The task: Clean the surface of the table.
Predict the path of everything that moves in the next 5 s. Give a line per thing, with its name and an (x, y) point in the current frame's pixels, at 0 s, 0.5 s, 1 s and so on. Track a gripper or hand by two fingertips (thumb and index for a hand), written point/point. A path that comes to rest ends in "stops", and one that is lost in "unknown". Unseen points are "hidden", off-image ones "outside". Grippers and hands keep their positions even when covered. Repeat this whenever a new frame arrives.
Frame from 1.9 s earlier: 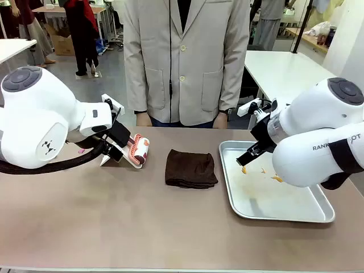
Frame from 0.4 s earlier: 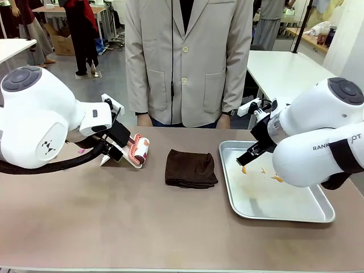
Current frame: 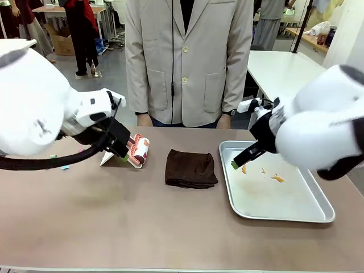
robot's left gripper: (125, 159)/(105, 149) (92, 118)/(73, 123) (3, 91)/(6, 114) outside outside outside (37, 87)/(29, 106) (88, 101)/(70, 110) (104, 119)/(85, 127) (106, 121)/(87, 129) (112, 121)/(93, 131)
robot's right gripper: (253, 155)/(234, 165) (278, 149)/(265, 138) (337, 140)/(343, 111) (361, 157)/outside (361, 165)/outside (359, 163)/outside (333, 121)/(325, 94) (258, 142)/(232, 134) (231, 162)/(205, 164) (231, 160)/(204, 163) (218, 158)/(194, 159)

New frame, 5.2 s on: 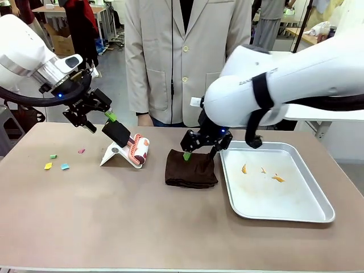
pink lint roller with black handle: (128, 141) (128, 141) (128, 141) (128, 141) (128, 141) (128, 141) (128, 141) (128, 141) (128, 140) (128, 137) (127, 133)
robot's left gripper: (115, 121)/(97, 131) (121, 122)/(104, 133) (122, 124)/(105, 135) (121, 124)/(104, 136) (121, 124)/(104, 136) (121, 124)/(104, 136) (120, 128)/(110, 135) (118, 131)/(113, 134) (118, 131)/(114, 134) (118, 130)/(114, 133) (116, 124)/(112, 127)
robot's right gripper: (210, 158)/(186, 158) (206, 162)/(182, 162) (209, 167)/(185, 166) (209, 168)/(185, 167) (210, 165)/(186, 164) (215, 168)/(191, 167) (208, 170)/(197, 170) (204, 170)/(201, 170) (203, 172)/(202, 172) (202, 172)/(202, 172) (200, 161)/(200, 161)

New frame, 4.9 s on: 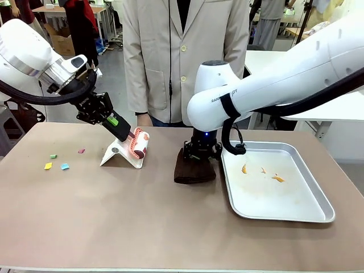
pink lint roller with black handle: (127, 135) (120, 123) (94, 109) (48, 111) (5, 139) (0, 139) stops
brown cloth: (195, 165) (203, 158) (224, 146) (259, 144) (307, 144) (314, 149) stops
hand on the left: (152, 130)/(147, 136) (152, 128)/(147, 134) (152, 126)/(147, 133) (151, 125)/(146, 132) (151, 125)/(146, 131) (150, 125)/(145, 131) (145, 120)/(139, 126) (132, 106)/(125, 112) (119, 93)/(110, 98) (104, 109)/(89, 120) (101, 114)/(84, 126)
robot's left gripper: (117, 126)/(113, 128) (111, 112)/(107, 115) (89, 98)/(87, 103) (19, 102)/(20, 109) outside outside outside stops
robot's right gripper: (200, 164)/(200, 164) (196, 149)/(196, 149) (206, 130)/(206, 130) (252, 136)/(252, 136) (300, 133)/(300, 133) (308, 137)/(308, 137) stops

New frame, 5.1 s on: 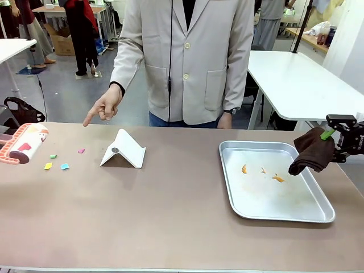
pink lint roller with black handle: (1, 139) (5, 146) (8, 152) (14, 157) (25, 156) (36, 156) (53, 151) (69, 147) (43, 139) (16, 131) (0, 125)
blue paper scrap: (65, 167) (65, 167) (65, 167) (65, 167) (65, 167) (65, 167) (80, 159) (94, 151) hidden hidden hidden
hand on the left: (101, 114)/(84, 126) (101, 114)/(84, 126) (101, 115)/(84, 127) (101, 116)/(84, 127) (101, 116)/(85, 128) (101, 116)/(85, 128) (122, 122)/(112, 131) (143, 128)/(139, 134) (143, 129)/(138, 135) (142, 130)/(138, 135) (150, 130)/(145, 136)
hand on the right: (218, 130)/(222, 136) (218, 130)/(222, 136) (219, 130)/(223, 136) (219, 130)/(223, 136) (218, 130)/(222, 136) (218, 130)/(222, 136) (212, 129)/(217, 135) (207, 128)/(212, 134) (210, 129)/(214, 136) (213, 131)/(217, 137) (219, 132)/(223, 138)
robot's left gripper: outside outside outside outside outside (17, 153)/(14, 158) (44, 147)/(41, 151) (56, 141)/(52, 146) (40, 121)/(38, 126) outside outside

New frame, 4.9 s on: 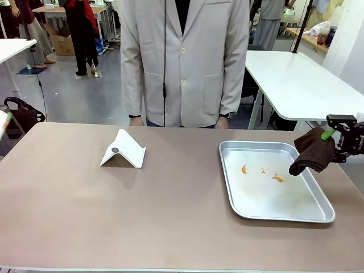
brown cloth: (313, 150) (313, 150) (312, 150) (307, 148) (302, 146) (297, 149) (293, 158) (288, 166) (278, 172) (262, 174) (249, 175)
hand on the left: (144, 130)/(139, 136) (167, 130)/(162, 136) (162, 131)/(157, 137) (159, 131)/(154, 137) (156, 131)/(151, 137) stops
hand on the right: (215, 131)/(219, 138) (231, 133)/(234, 139) (228, 132)/(232, 139) (225, 132)/(228, 138) (221, 132)/(225, 138) stops
robot's right gripper: (308, 139)/(308, 139) (308, 139)/(308, 139) (308, 139)/(308, 139) (308, 139)/(308, 139) (297, 136)/(297, 136) (300, 145)/(300, 145) (300, 155)/(300, 155) (282, 165)/(282, 165) (264, 170)/(264, 170) (246, 170)/(246, 170) (230, 172)/(230, 172)

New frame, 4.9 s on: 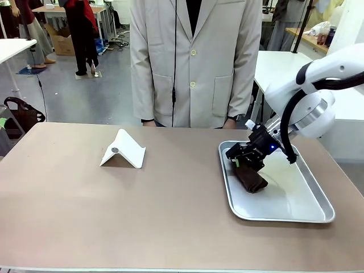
brown cloth: (249, 175) (250, 173) (251, 172) (261, 168) (271, 163) (284, 159) (309, 153) (333, 148) (337, 149) stops
hand on the left: (157, 133)/(152, 139) (157, 133)/(152, 139) (157, 133)/(152, 139) (156, 133)/(151, 139) (155, 133)/(150, 139) (155, 133)/(150, 139) (156, 133)/(151, 138) (157, 132)/(152, 138) (159, 132)/(154, 138) (162, 132)/(156, 138) (168, 132)/(163, 138)
hand on the right: (222, 133)/(226, 139) (222, 132)/(226, 138) (222, 132)/(226, 138) (222, 132)/(226, 138) (221, 132)/(225, 138) (221, 132)/(225, 138) (222, 131)/(226, 137) (223, 130)/(227, 137) (224, 131)/(228, 137) (226, 131)/(229, 138) (232, 132)/(236, 139)
robot's right gripper: (231, 171)/(231, 171) (231, 171)/(231, 171) (245, 170)/(245, 170) (256, 169)/(256, 169) (273, 165)/(273, 165) (276, 147)/(276, 147) (303, 134)/(303, 134) (333, 134)/(333, 134) (333, 139)/(333, 139) stops

